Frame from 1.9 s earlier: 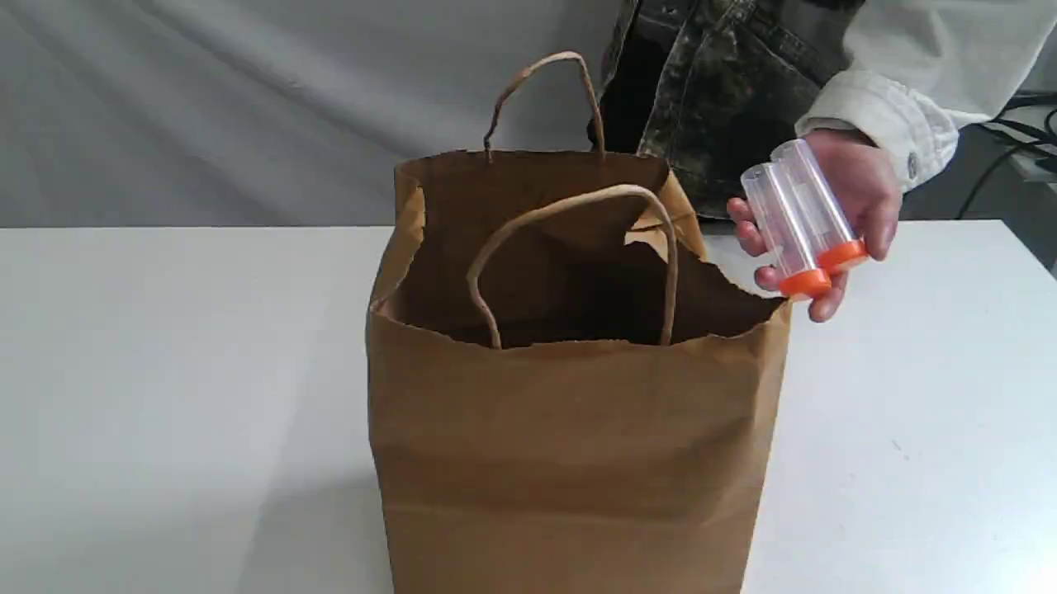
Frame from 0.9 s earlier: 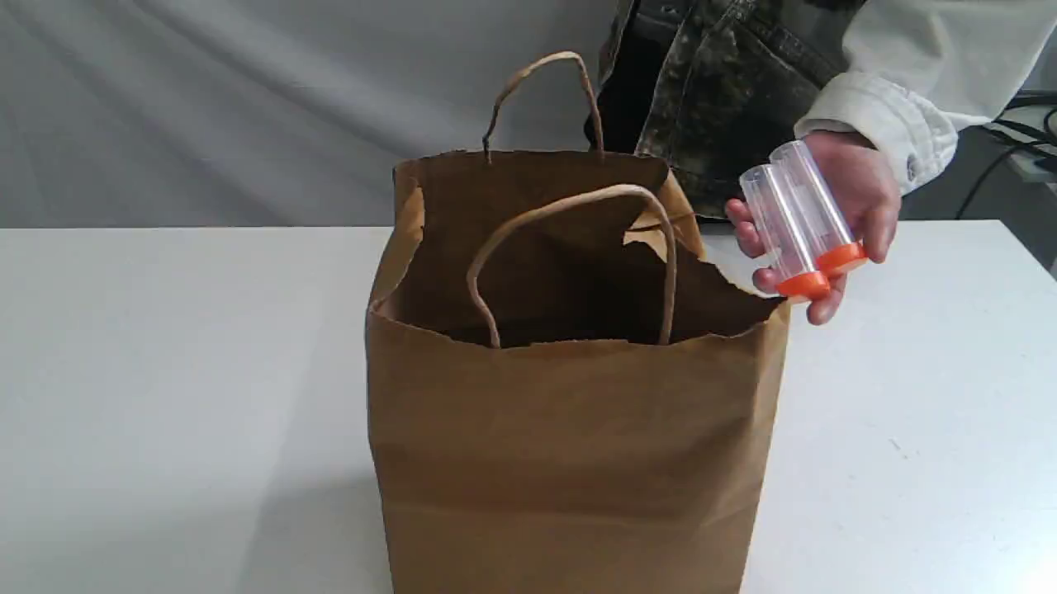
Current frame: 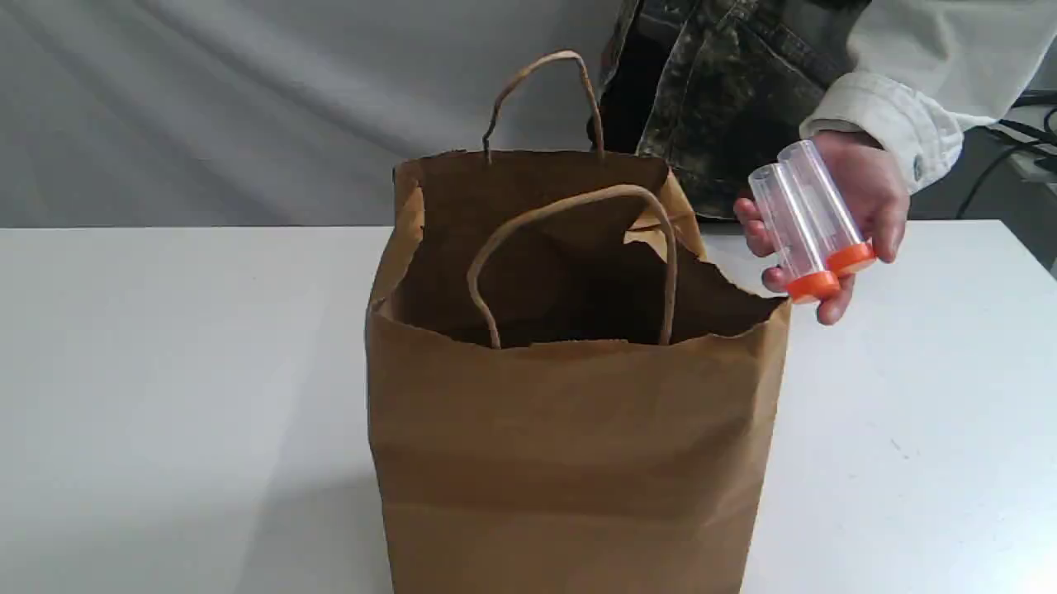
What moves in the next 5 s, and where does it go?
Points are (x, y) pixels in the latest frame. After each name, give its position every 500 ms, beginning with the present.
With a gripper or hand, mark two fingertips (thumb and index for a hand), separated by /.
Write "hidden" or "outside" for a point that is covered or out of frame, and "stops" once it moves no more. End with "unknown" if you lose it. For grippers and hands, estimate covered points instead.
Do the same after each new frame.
brown paper bag: (573, 404) (573, 404) (571, 404) (587, 398) (552, 392) (548, 415) (504, 401) (496, 393) (487, 388) (487, 389) (477, 389)
left gripper: outside outside outside outside outside outside outside (74, 228)/(135, 356) (282, 153)/(342, 256) (360, 152)/(429, 237) (407, 137)/(448, 181)
right gripper: outside (689, 112)/(700, 135) (635, 191)/(668, 219) (602, 265)/(663, 290) (606, 259)/(641, 278) (588, 249)/(611, 266) (586, 221)/(604, 239) (580, 218)/(603, 236) stops

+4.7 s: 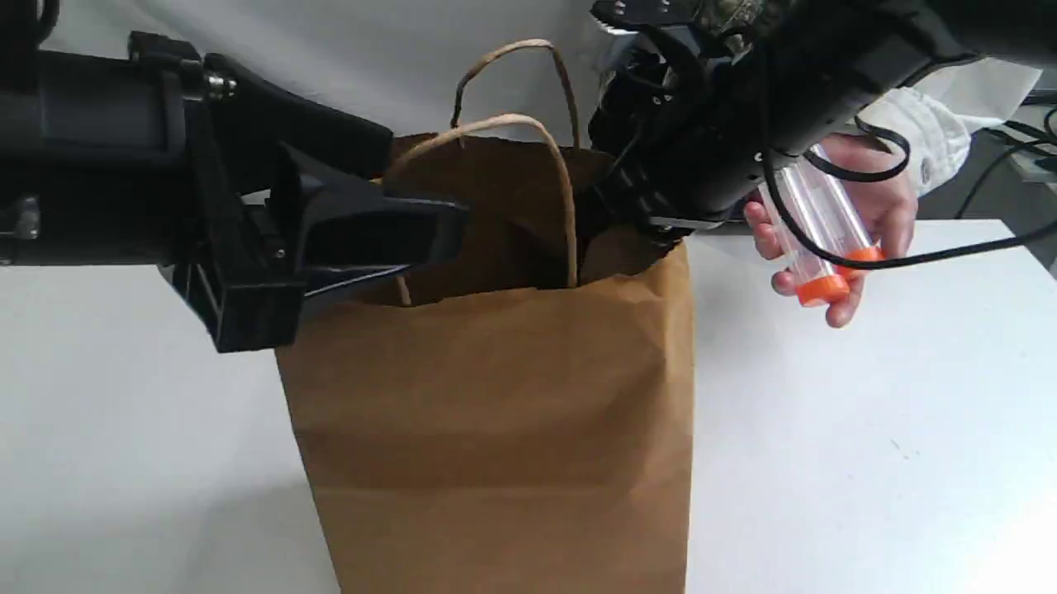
brown paper bag: (487, 389) (471, 388) (475, 378) (485, 369) (477, 379) (476, 381) (479, 378) (480, 369) (483, 339) (484, 304) (484, 294)
clear tube with orange cap: (801, 238) (802, 239) (779, 223) hidden (511, 101) (492, 109) hidden hidden hidden hidden hidden
clear tube with orange cap: (834, 211) (835, 213) (815, 201) hidden (527, 86) (510, 79) hidden hidden hidden hidden hidden
left gripper: (391, 152)/(464, 229) (418, 127)/(437, 148) outside outside (509, 0)/(520, 3) (509, 0)/(520, 4) (508, 0)/(520, 6) (506, 0)/(517, 9) (504, 0)/(514, 15) outside (311, 201)/(319, 224)
right gripper: (578, 214)/(596, 233) (578, 220)/(593, 237) (624, 245)/(640, 259) (656, 289)/(673, 301) (657, 322)/(674, 334) (657, 324)/(674, 336) (657, 321)/(673, 332) (649, 308)/(665, 320) (636, 237)/(651, 251) (615, 152)/(628, 167) (583, 144)/(595, 158)
hand on the right: (893, 261)/(836, 323) (896, 262)/(838, 325) (856, 241)/(805, 301) (606, 112)/(562, 128) (477, 74)/(432, 89) (477, 86)/(428, 106) (504, 135)/(449, 152) outside outside (608, 109)/(617, 131) (578, 112)/(586, 140)
hand on the left: outside outside outside outside outside outside outside outside (431, 106)/(421, 127) (336, 110)/(329, 132) (284, 145)/(276, 167)

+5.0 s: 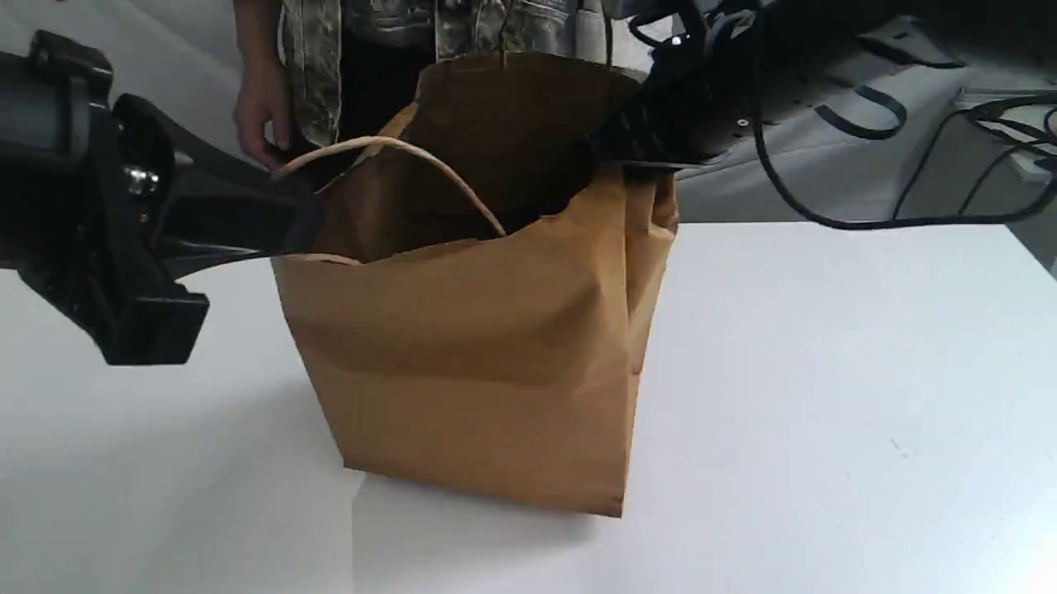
brown paper bag: (484, 294) (486, 335) (481, 333) stops
left gripper: (311, 201)/(319, 224) (347, 186)/(355, 206) (337, 162)/(348, 185) (306, 115)/(317, 142) outside outside outside outside outside outside outside
right gripper: (583, 144)/(595, 158) (553, 170)/(570, 191) (552, 168)/(594, 180) (607, 99)/(687, 105) (669, 33)/(783, 28) outside outside outside outside outside outside
hand on the right: (578, 112)/(586, 140) (462, 119)/(474, 148) (381, 114)/(396, 141) (350, 110)/(366, 133) (351, 131)/(363, 155) (346, 186)/(357, 213) (347, 216)/(358, 243) (351, 222)/(363, 248) (353, 223)/(365, 249) (353, 223)/(365, 249) (355, 200)/(369, 228)
hand on the left: (284, 145)/(276, 167) outside outside outside (59, 168)/(59, 191) (32, 142)/(26, 161) (22, 123)/(16, 143) (29, 118)/(26, 140) (34, 119)/(33, 140) (36, 119)/(36, 140) (40, 119)/(42, 143)

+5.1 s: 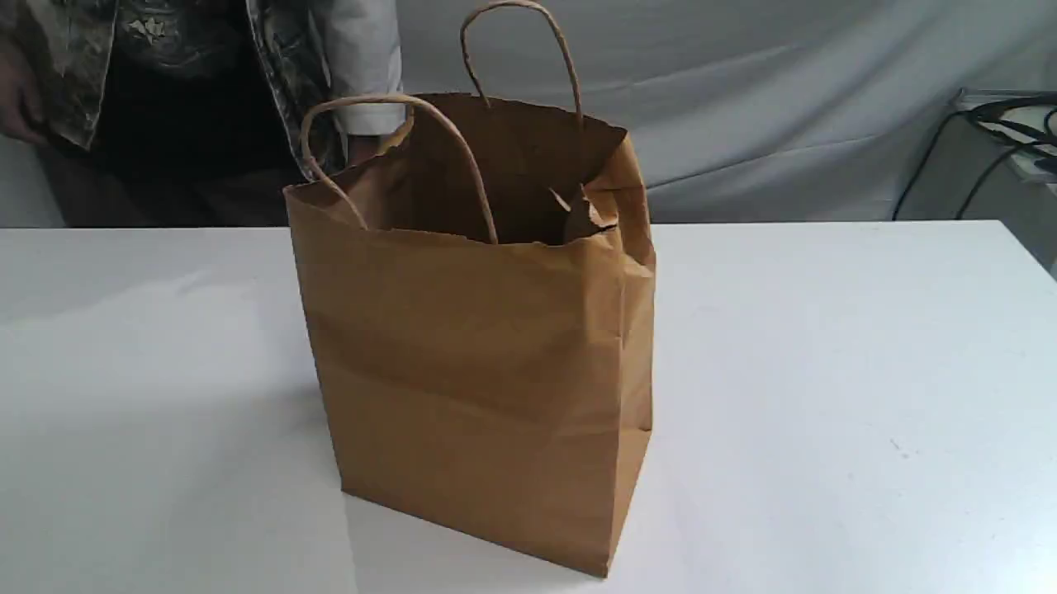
hand on the right: (355, 195)/(370, 223) (364, 163)/(377, 187) (373, 130)/(383, 152) (365, 130)/(373, 155) stops
hand on the left: (41, 119)/(43, 144) (56, 144)/(61, 167) (71, 168)/(79, 191) (64, 175)/(73, 198) (59, 178)/(66, 202) (60, 176)/(67, 199) (61, 175)/(69, 196) outside outside (41, 182)/(48, 200) (51, 182)/(59, 200)

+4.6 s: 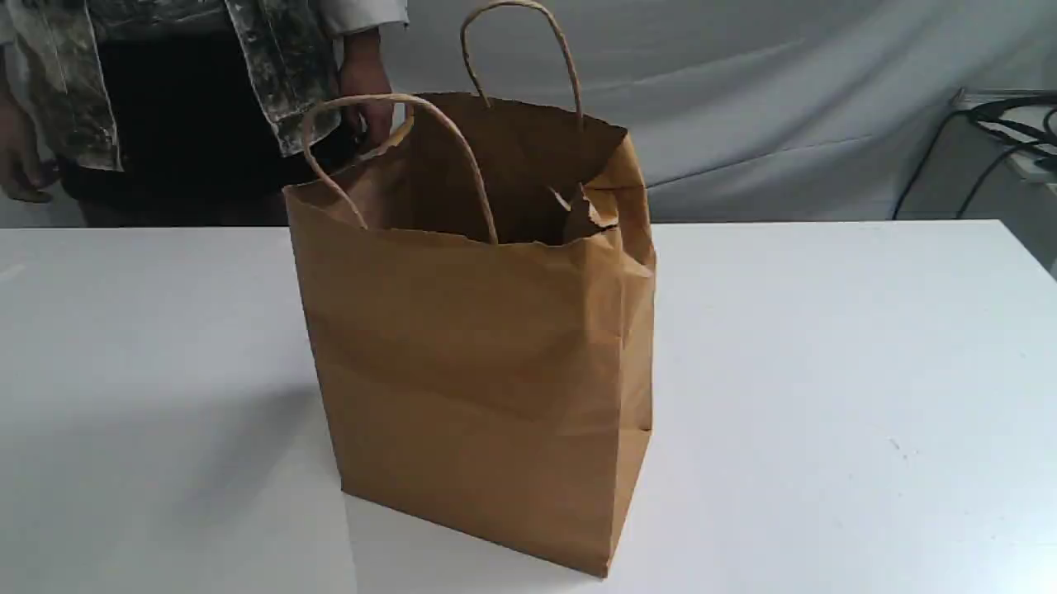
hand on the right: (355, 134)/(367, 157) (359, 135)/(369, 158) (361, 133)/(371, 157) (363, 129)/(373, 154) outside outside outside (315, 28)/(327, 63) (339, 61)/(348, 92) (363, 99)/(369, 125) (362, 107)/(370, 132)
hand on the left: (41, 182)/(48, 200) (54, 182)/(62, 200) (63, 178)/(72, 196) (66, 175)/(76, 193) (67, 172)/(77, 190) (68, 167)/(77, 186) (72, 168)/(82, 187) (77, 169)/(88, 189) (79, 171)/(90, 190) (77, 174)/(87, 192) (74, 177)/(83, 195)

